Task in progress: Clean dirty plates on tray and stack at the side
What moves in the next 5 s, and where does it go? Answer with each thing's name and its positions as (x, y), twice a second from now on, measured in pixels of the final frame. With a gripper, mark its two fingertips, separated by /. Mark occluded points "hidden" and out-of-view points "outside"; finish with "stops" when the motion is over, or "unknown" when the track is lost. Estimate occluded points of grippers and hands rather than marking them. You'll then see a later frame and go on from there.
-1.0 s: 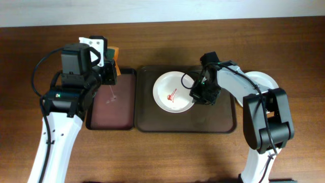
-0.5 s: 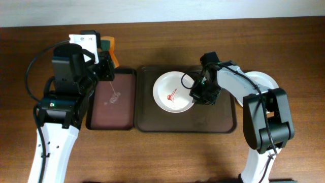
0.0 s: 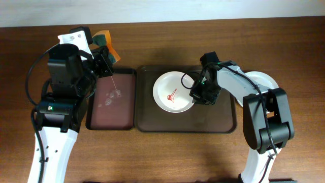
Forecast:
green and orange sponge: (106, 47) (105, 49) (124, 65) (142, 82) (162, 97) (160, 100) (132, 89) (126, 97) (123, 102) stops
white plate: (174, 92) (174, 92) (170, 95) (167, 99) (165, 101) (165, 101) (165, 101) (165, 101) (165, 101) (165, 101) (174, 97)
robot's left gripper: (108, 49)/(108, 49) (106, 52)/(106, 52) (112, 73)/(112, 73) (117, 89)/(117, 89) (165, 95)/(165, 95) (157, 100)/(157, 100) (122, 84)/(122, 84) (113, 98)/(127, 99) (114, 99)/(127, 100) (116, 108)/(128, 109) (110, 103)/(128, 105)
robot's right gripper: (194, 102)/(194, 102) (194, 102)/(194, 102) (194, 102)/(194, 102) (194, 102)/(194, 102) (185, 107)/(185, 107) (185, 107)/(185, 107) (185, 107)/(185, 107) (185, 107)/(185, 107) (186, 107)/(186, 107) (186, 108)/(186, 108) (189, 107)/(189, 107)

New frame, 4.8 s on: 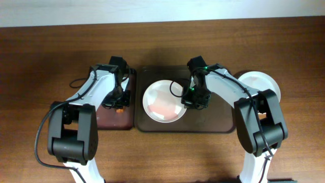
white plate: (165, 101) (189, 92) (210, 87) (228, 89) (245, 90) (257, 91) stops
robot's left gripper: (119, 107)/(120, 107) (110, 103)/(131, 105) (115, 99)/(132, 100) (114, 92)/(132, 93) (112, 94)/(133, 95) (98, 91)/(121, 87) (88, 107)/(114, 103) (82, 117)/(111, 114) (83, 117)/(111, 115) (83, 117)/(111, 115) (77, 115)/(106, 113)
robot's right gripper: (186, 108)/(186, 108) (208, 90)/(208, 90) (223, 80)/(223, 80) (233, 80)/(233, 80) (283, 100)/(283, 100) (226, 91)/(246, 97) (227, 111)/(254, 110) (236, 115)/(266, 112) (225, 112)/(251, 108) stops

